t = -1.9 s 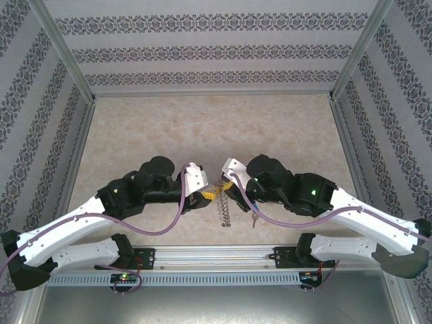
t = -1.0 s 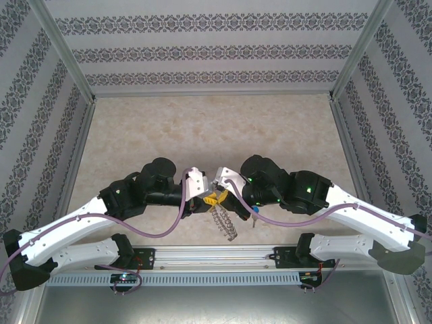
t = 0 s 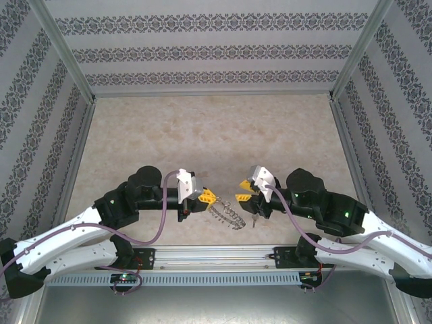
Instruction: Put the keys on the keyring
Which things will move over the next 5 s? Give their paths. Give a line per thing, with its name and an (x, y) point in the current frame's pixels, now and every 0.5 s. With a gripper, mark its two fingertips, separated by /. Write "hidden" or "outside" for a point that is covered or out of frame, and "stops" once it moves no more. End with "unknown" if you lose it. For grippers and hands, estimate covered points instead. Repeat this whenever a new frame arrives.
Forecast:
metal keyring holder with many small rings: (225, 212) (223, 213) (222, 211) (221, 210) (221, 209) (219, 201) (218, 190) (216, 188) (213, 190) stops
robot's left gripper: (216, 200)/(216, 200) (218, 197)/(218, 197) (218, 194)/(218, 194) (216, 194)/(216, 194) (218, 193)/(218, 193) (216, 185)/(216, 185) (212, 168)/(212, 168) (211, 166)/(211, 166) (210, 166)/(210, 166) (210, 166)/(210, 166) (207, 170)/(207, 170)
robot's right gripper: (235, 196)/(240, 186) (226, 198)/(229, 190) (223, 200)/(227, 189) (224, 201)/(227, 190) (225, 202)/(228, 191) (231, 201)/(234, 190) (221, 198)/(225, 187) (216, 191)/(220, 179) (216, 191)/(219, 179) (217, 191)/(220, 179) (223, 191)/(227, 178)

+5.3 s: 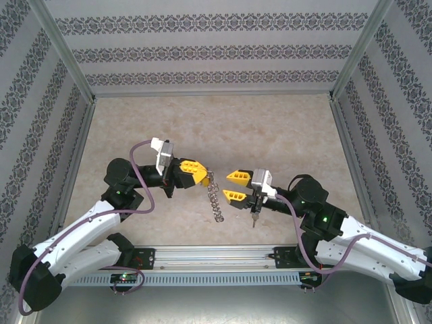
metal keyring holder with many small rings: (213, 194) (213, 201) (214, 204) (217, 206) (217, 207) (213, 208) (212, 207) (213, 208) (214, 208) (228, 207) (243, 204)
robot's left gripper: (206, 171)/(206, 171) (211, 178)/(211, 178) (214, 180)/(214, 180) (220, 183)/(220, 183) (220, 186)/(220, 187) (223, 185)/(223, 185) (227, 186)/(227, 186) (227, 185)/(227, 185) (226, 182)/(226, 182) (223, 183)/(223, 184) (220, 187)/(220, 187)
robot's right gripper: (222, 191)/(226, 179) (211, 189)/(214, 180) (208, 191)/(210, 182) (212, 193)/(214, 184) (217, 193)/(219, 184) (217, 193)/(219, 186) (220, 194)/(221, 187) (219, 193)/(221, 187) (218, 192)/(221, 183) (224, 192)/(229, 180) (229, 192)/(234, 180)

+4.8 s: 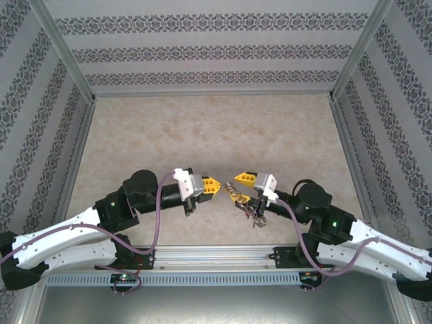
metal keyring holder with many small rings: (244, 204) (241, 206) (234, 207) (228, 206) (223, 199) (224, 200) (221, 206) (220, 209) (224, 206) (217, 196) (222, 200)
robot's left gripper: (220, 187)/(220, 187) (220, 187)/(220, 187) (223, 187)/(223, 187) (222, 184)/(222, 184) (219, 185)/(219, 185) (218, 189)/(218, 189) (218, 192)/(218, 192) (219, 194)/(219, 194) (220, 194)/(220, 194) (210, 184)/(212, 189) (205, 188)/(208, 198)
robot's right gripper: (229, 192)/(234, 179) (227, 193)/(231, 182) (225, 197)/(228, 186) (226, 193)/(231, 180) (227, 188)/(235, 174) (236, 189)/(241, 177) (228, 197)/(232, 186) (224, 202)/(226, 193) (223, 193)/(223, 193) (217, 182)/(218, 181) (218, 185)/(218, 184)

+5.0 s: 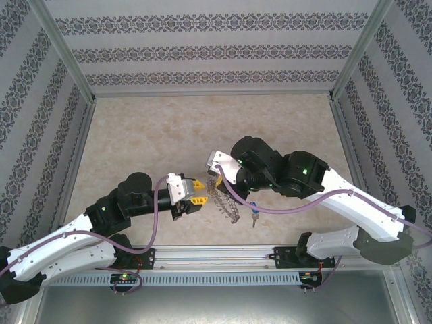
metal keyring holder with many small rings: (222, 200) (222, 208) (218, 210) (223, 211) (221, 209) (222, 207) (222, 206) (223, 200) (220, 199) (219, 205) (219, 209)
robot's left gripper: (205, 188)/(208, 198) (208, 189)/(210, 199) (211, 191)/(212, 197) (213, 196)/(213, 196) (210, 195)/(210, 195) (211, 195)/(211, 195) (211, 193)/(211, 193) (209, 187)/(210, 193) (206, 185)/(209, 196) (209, 188)/(210, 199) (209, 191)/(210, 200)
robot's right gripper: (218, 184)/(218, 184) (216, 193)/(216, 193) (214, 195)/(214, 195) (215, 199)/(216, 192) (229, 198)/(233, 185) (217, 199)/(220, 189) (215, 196)/(215, 196) (219, 186)/(219, 186) (223, 188)/(223, 187) (218, 193)/(218, 192) (216, 197)/(216, 196)

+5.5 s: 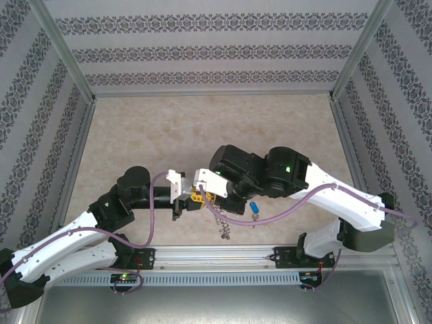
metal keyring holder with many small rings: (219, 213) (216, 205) (217, 198) (218, 193) (220, 189) (223, 185) (226, 183) (228, 182) (231, 180) (230, 185) (223, 199)
robot's left gripper: (211, 198)/(211, 198) (208, 189)/(208, 189) (206, 181)/(206, 181) (207, 179)/(207, 179) (210, 174)/(210, 174) (213, 171)/(213, 171) (213, 168)/(213, 168) (213, 166)/(213, 166) (217, 166)/(217, 166) (219, 167)/(219, 168) (217, 178)/(217, 178)
robot's right gripper: (217, 199)/(217, 198) (224, 206)/(231, 185) (210, 202)/(219, 183) (215, 189)/(217, 185) (220, 182)/(221, 180) (222, 179)/(224, 177) (222, 178)/(224, 176) (223, 176)/(224, 174) (224, 173)/(226, 171) (224, 177)/(225, 175) (221, 190)/(230, 175)

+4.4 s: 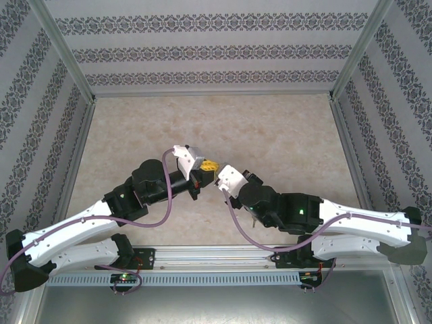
metal keyring holder with many small rings: (232, 181) (224, 199) (219, 198) (219, 208) (219, 215) (215, 211) (216, 208) (215, 210) (211, 221) (211, 217) (209, 217)
robot's left gripper: (219, 167)/(219, 167) (217, 177)/(217, 177) (215, 181)/(215, 181) (213, 190)/(213, 191) (216, 195)/(216, 195) (217, 194)/(217, 194) (218, 192)/(218, 192) (209, 190)/(210, 195) (209, 198)/(209, 203) (211, 200)/(211, 204) (210, 204)/(210, 204)
robot's right gripper: (223, 176)/(225, 174) (217, 187)/(228, 172) (242, 186)/(250, 173) (235, 186)/(238, 179) (222, 195)/(224, 189) (220, 202)/(221, 194) (221, 194)/(221, 194) (218, 197)/(218, 196) (218, 203)/(218, 202) (214, 205)/(214, 204) (213, 205)/(214, 204)

